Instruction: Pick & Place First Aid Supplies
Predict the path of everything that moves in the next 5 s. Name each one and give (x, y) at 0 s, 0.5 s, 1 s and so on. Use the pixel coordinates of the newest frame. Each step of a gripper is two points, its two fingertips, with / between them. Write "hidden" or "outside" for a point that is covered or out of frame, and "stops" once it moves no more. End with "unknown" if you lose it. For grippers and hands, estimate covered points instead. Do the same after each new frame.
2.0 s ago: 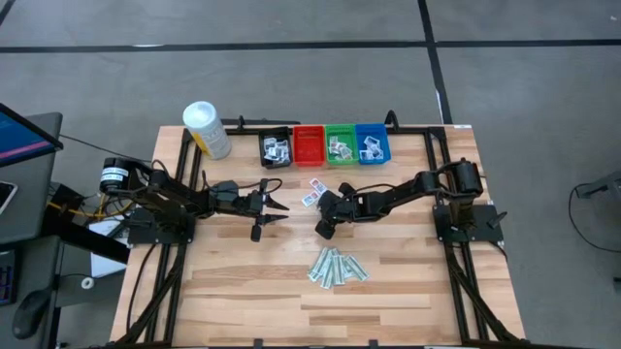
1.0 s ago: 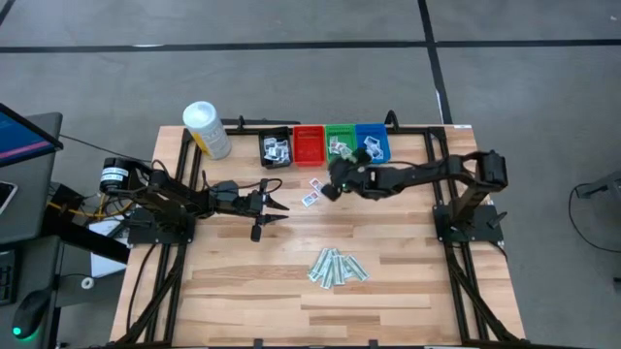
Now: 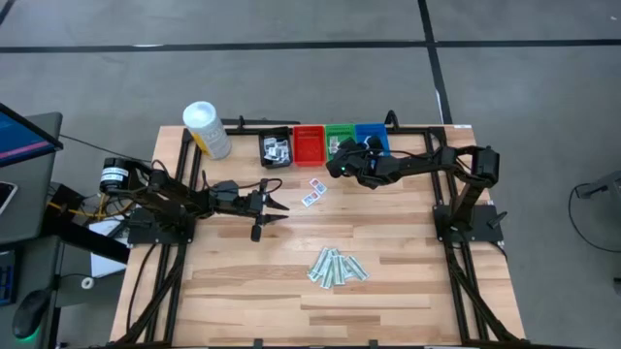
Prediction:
robot's right gripper: (347, 145)/(350, 143) (345, 146)/(348, 144) (346, 141)/(349, 139) (345, 140)/(349, 138) (338, 143)/(350, 136) (310, 179)/(316, 165) (307, 197)/(309, 182) (307, 195)/(309, 180) (302, 201)/(303, 186) (305, 207)/(305, 192) (306, 207)/(306, 192)

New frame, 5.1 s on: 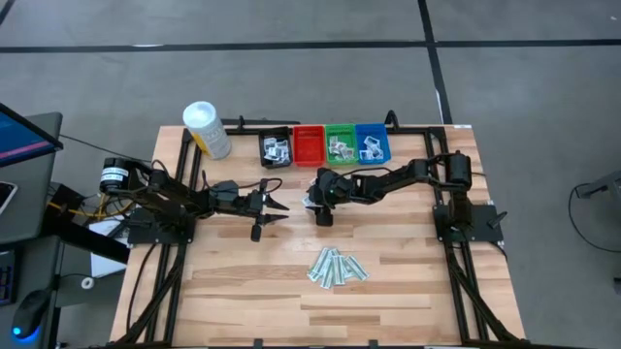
robot's right gripper: (306, 207)/(306, 192) (306, 207)/(307, 193) (306, 207)/(307, 194) (306, 208)/(307, 195) (307, 210)/(308, 197) (307, 210)/(308, 197) (307, 207)/(308, 200) (306, 205)/(307, 201) (305, 203)/(305, 203) (302, 203)/(302, 203) (314, 195)/(315, 190)

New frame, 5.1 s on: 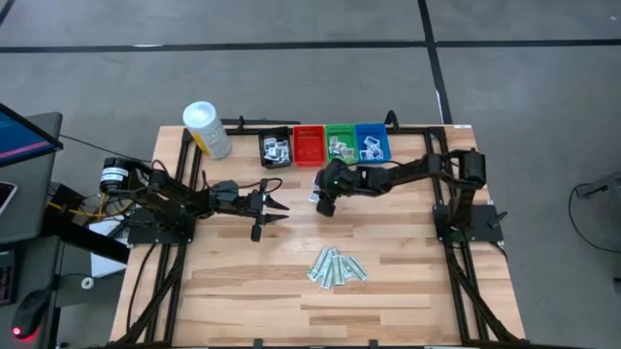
white and blue wipe packet: (314, 195) (314, 195) (311, 194) (310, 193) (310, 193) (310, 192) (309, 191) (309, 190) (310, 188) (334, 170) (359, 151)
robot's right gripper: (314, 193)/(316, 186) (312, 200)/(316, 186) (309, 200)/(313, 187) (308, 203)/(312, 190) (309, 201)/(311, 193) (305, 199)/(306, 193) (304, 194)/(305, 190) (305, 191)/(305, 190) (306, 190)/(306, 189) (319, 174)/(319, 173) (338, 145)/(339, 144)

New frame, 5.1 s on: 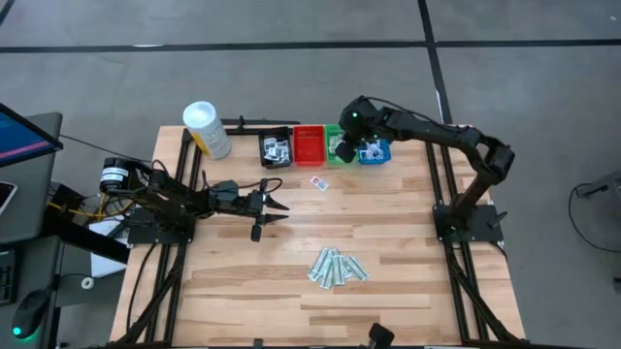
white and red wipe packet: (319, 183) (319, 183) (319, 183) (319, 183) (319, 184) (318, 184) (317, 185) (315, 186) (313, 187) (318, 174) (331, 151)
robot's right gripper: (341, 141)/(341, 141) (338, 141)/(342, 136) (328, 156)/(332, 146) (315, 189)/(317, 179) (318, 189)/(321, 180) (316, 192)/(320, 184) (318, 191)/(320, 186) (318, 190)/(319, 188) (318, 190)/(318, 190) (315, 183)/(315, 183) (340, 141)/(340, 141)

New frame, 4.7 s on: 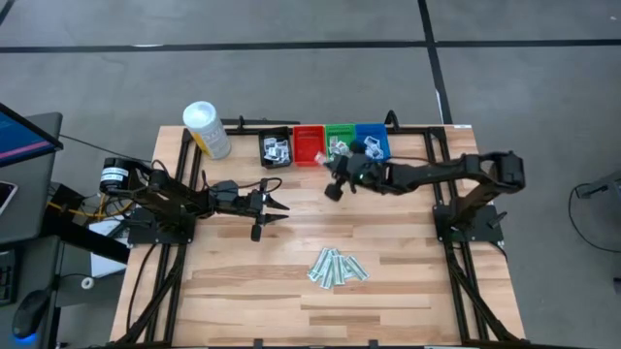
white and red wipe packet: (323, 160) (337, 144) stops
wrapped adhesive bandage: (356, 269) (356, 269) (356, 269) (356, 269) (356, 269) (356, 269) (356, 269) (353, 266) (352, 264) (348, 258) (322, 230)
robot's right gripper: (325, 164)/(325, 164) (341, 140)/(343, 138) (334, 160)/(338, 154) (335, 218)/(337, 210) (352, 267)/(354, 260) (354, 271)/(358, 264) (356, 274)/(360, 265) (353, 267)/(355, 260) (351, 268)/(352, 264) (345, 256)/(345, 251) (316, 229)/(317, 224)

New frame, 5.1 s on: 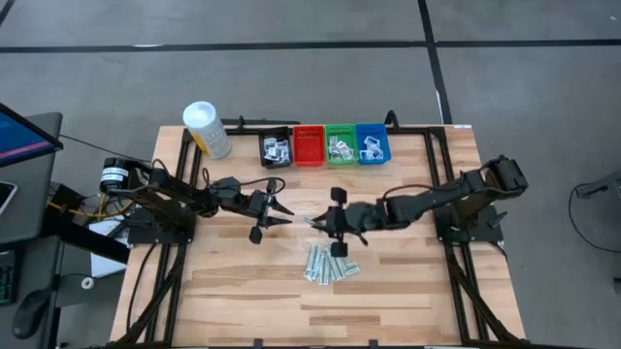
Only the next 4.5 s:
wrapped adhesive bandage: (316, 225) (313, 225) (311, 223) (309, 218) (307, 212) (307, 211) (306, 211) (307, 209) (300, 177) (302, 147)
robot's left gripper: (294, 214)/(293, 221) (295, 211)/(293, 219) (298, 208)/(296, 219) (300, 209)/(298, 220) (301, 207)/(298, 218) (302, 206)/(300, 217) (301, 210)/(301, 211) (302, 206)/(302, 206) (299, 179)/(299, 179) (301, 147)/(301, 147)
robot's right gripper: (313, 227)/(313, 222) (311, 228)/(310, 223) (310, 225)/(310, 220) (306, 217)/(305, 212) (304, 213)/(304, 208) (304, 213)/(303, 208) (304, 214)/(303, 209) (305, 215)/(305, 208) (325, 211)/(328, 199) (327, 216)/(329, 205)

